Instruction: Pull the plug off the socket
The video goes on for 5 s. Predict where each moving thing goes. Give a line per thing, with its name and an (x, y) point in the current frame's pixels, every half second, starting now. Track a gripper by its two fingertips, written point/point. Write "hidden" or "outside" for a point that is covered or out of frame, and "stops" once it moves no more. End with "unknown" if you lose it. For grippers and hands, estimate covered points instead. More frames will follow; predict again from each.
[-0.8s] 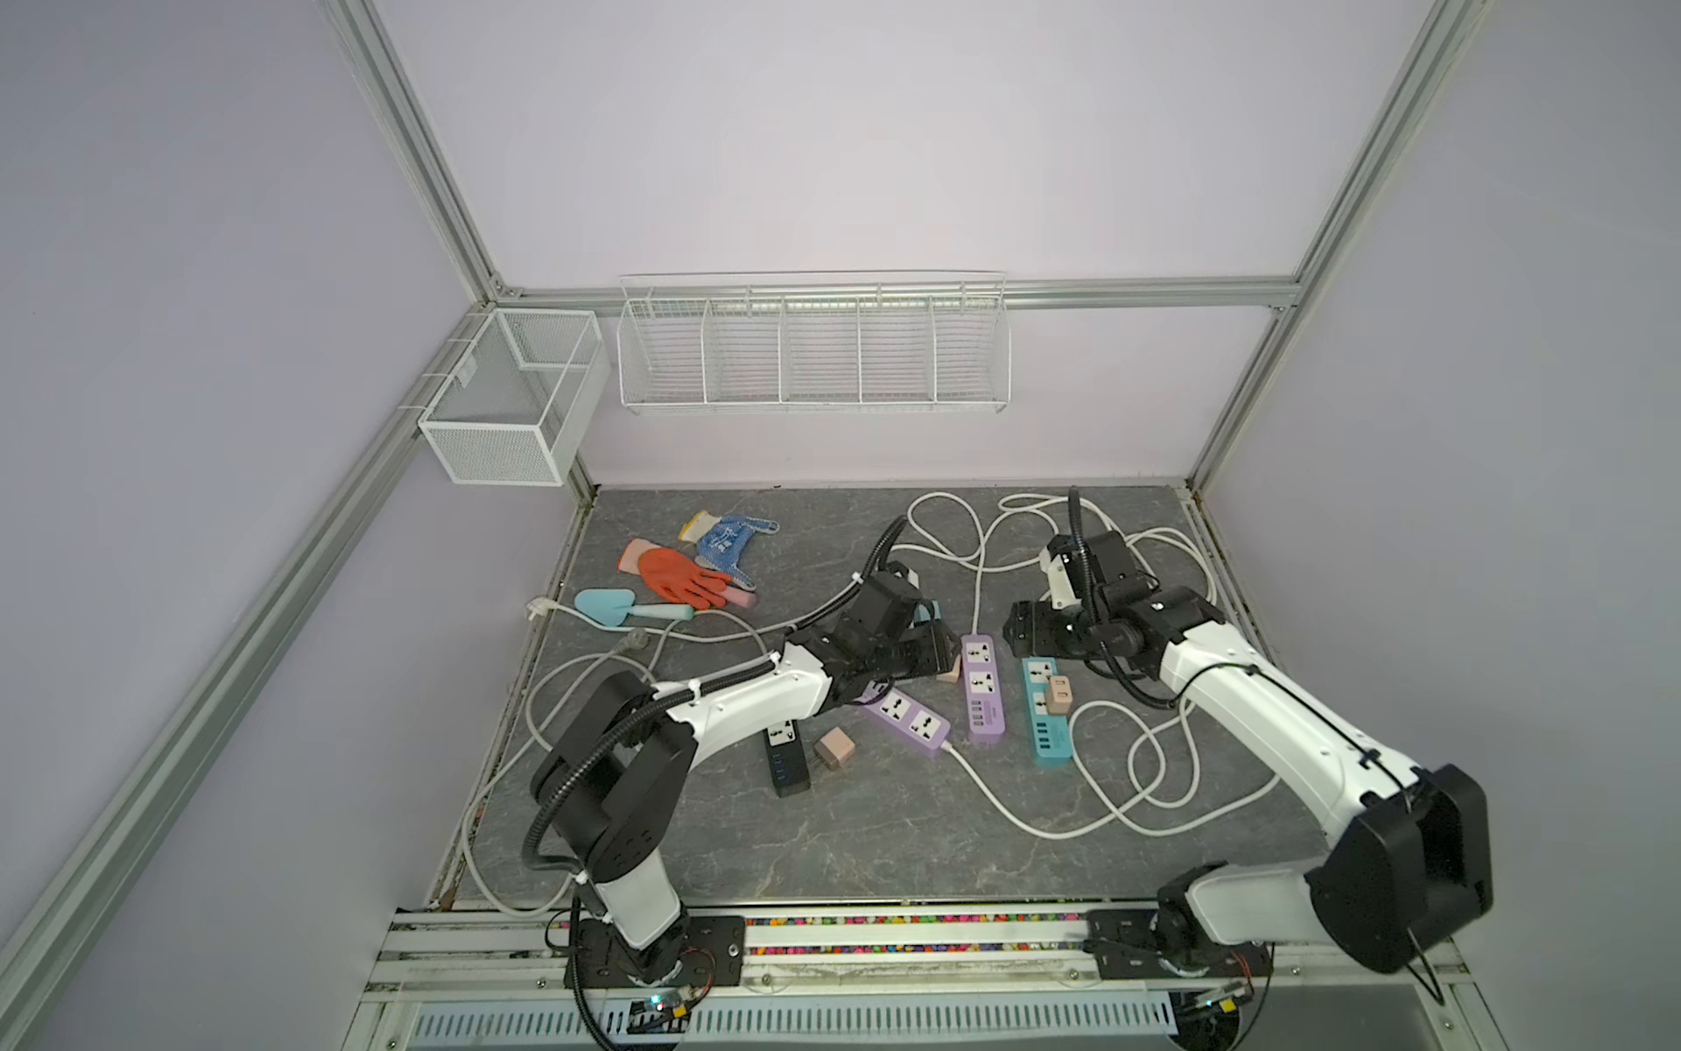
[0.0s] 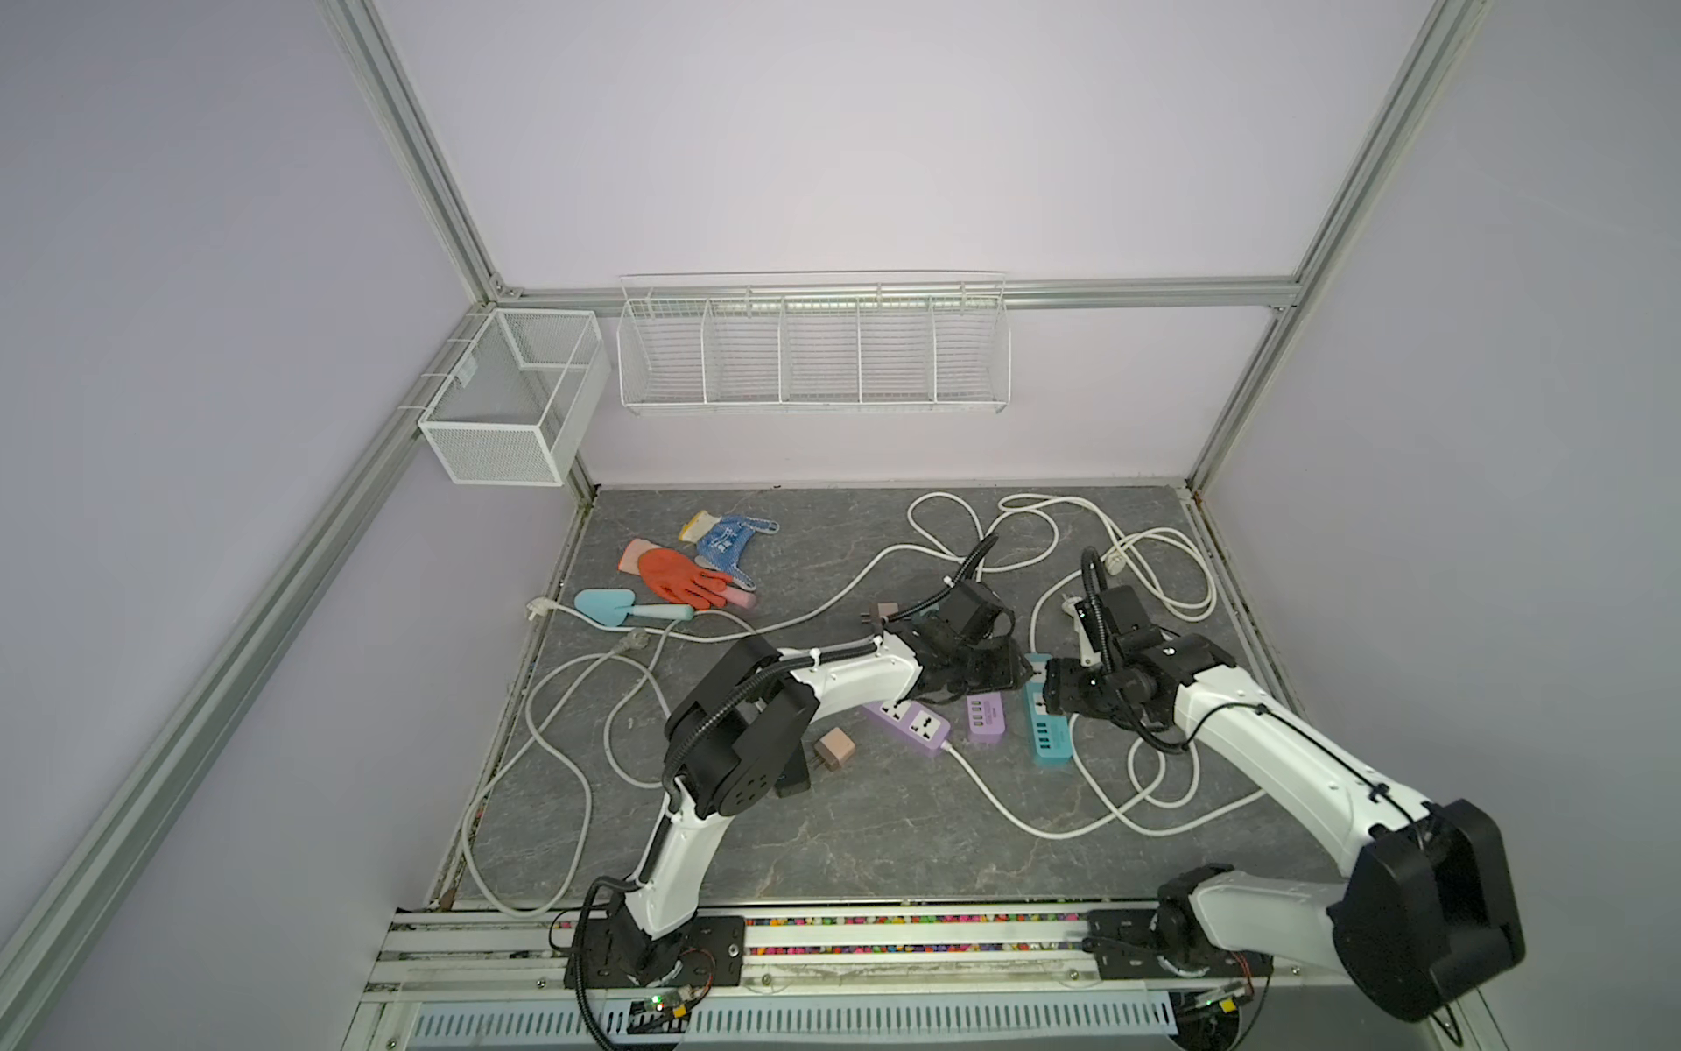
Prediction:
left gripper: (1027, 683)/(1032, 667) (1035, 688)/(1039, 672) (1037, 691)/(1043, 675) (1036, 691)/(1042, 675) (1035, 691)/(1041, 675) (1035, 691)/(1040, 675) (1035, 691)/(1040, 675) (1012, 677)/(1022, 663) (989, 663)/(1003, 651) (917, 667)/(934, 656) (820, 698)/(839, 686)
right gripper: (1048, 707)/(1048, 678) (1046, 705)/(1048, 678) (1043, 704)/(1045, 678) (1044, 704)/(1045, 678) (1045, 704)/(1045, 678) (1046, 703)/(1046, 677) (1048, 702)/(1048, 675) (1063, 688)/(1060, 663) (1079, 675)/(1072, 651) (1041, 662)/(1033, 638) (915, 663)/(907, 641)

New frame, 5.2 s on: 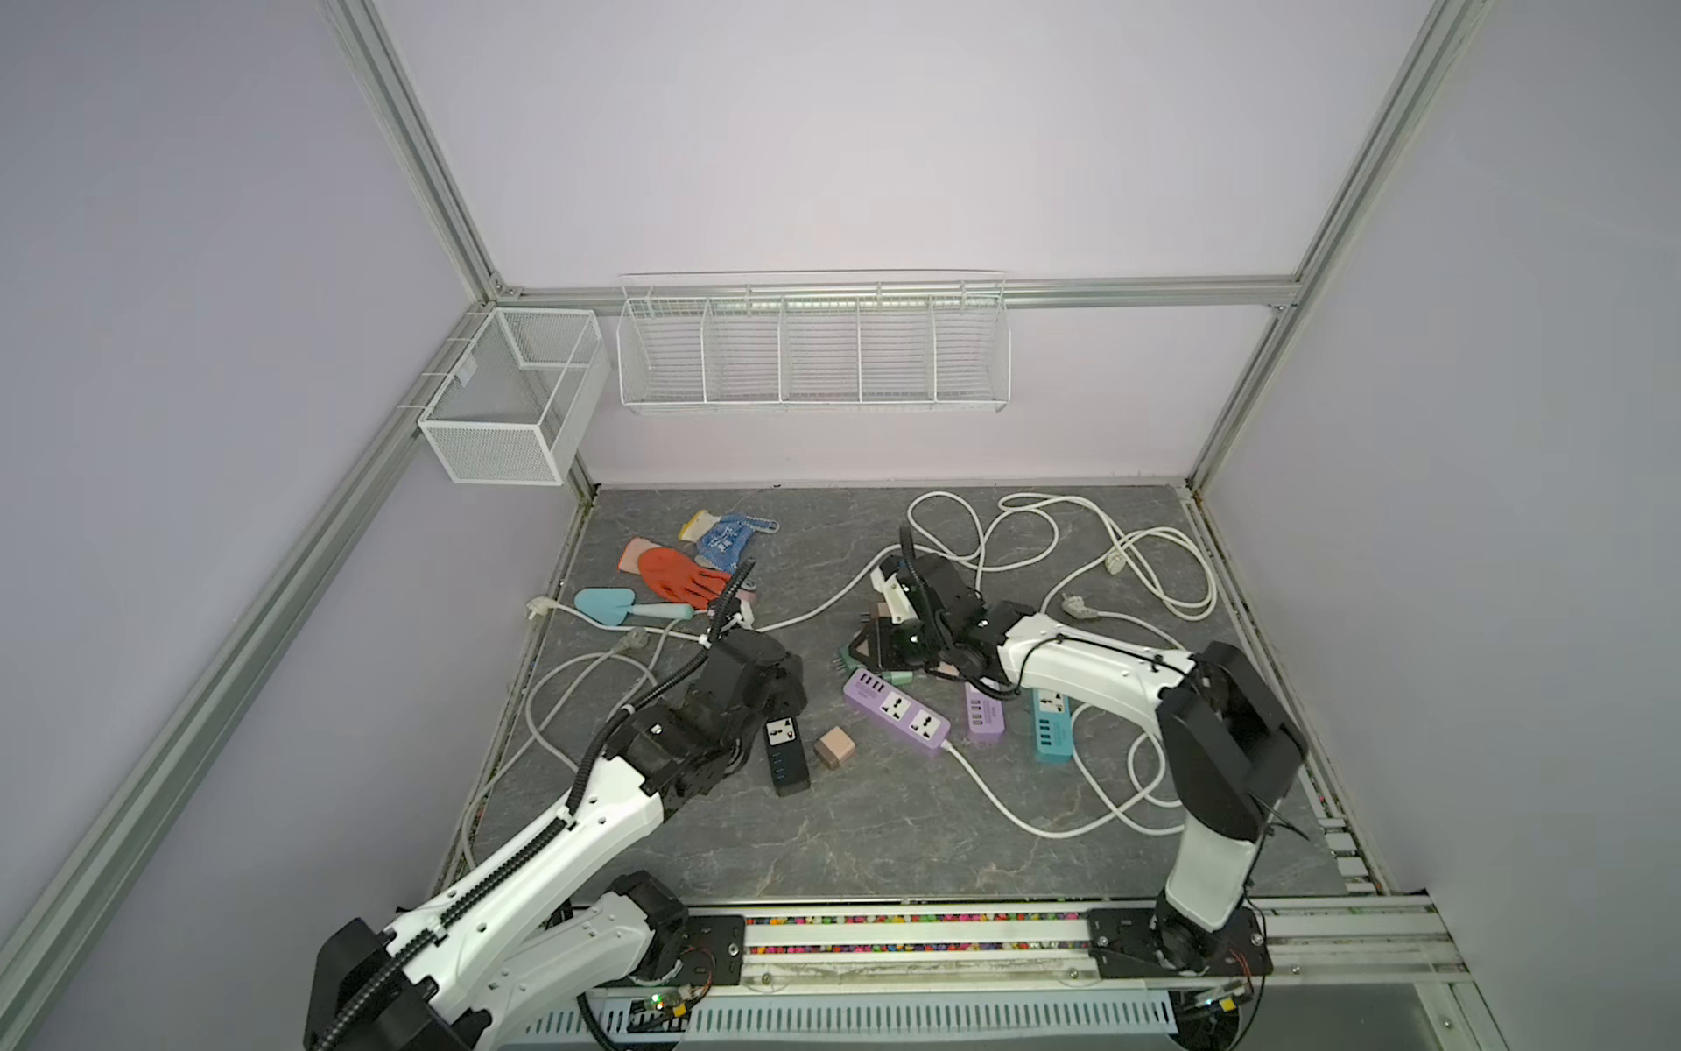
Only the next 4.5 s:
left gripper: (783, 712)/(801, 699) (760, 720)/(775, 701) (753, 721)/(766, 700) (755, 718)/(768, 697) (753, 713)/(766, 693) (748, 707)/(761, 688) (745, 703)/(758, 684) (728, 697)/(742, 678) (691, 685)/(707, 666) (654, 673)/(672, 654)
right gripper: (859, 665)/(851, 644) (814, 667)/(806, 647) (793, 667)/(785, 651) (794, 671)/(783, 655) (793, 673)/(780, 658) (787, 675)/(776, 659) (783, 671)/(772, 654) (837, 669)/(826, 649) (978, 672)/(967, 651) (1119, 675)/(1108, 652)

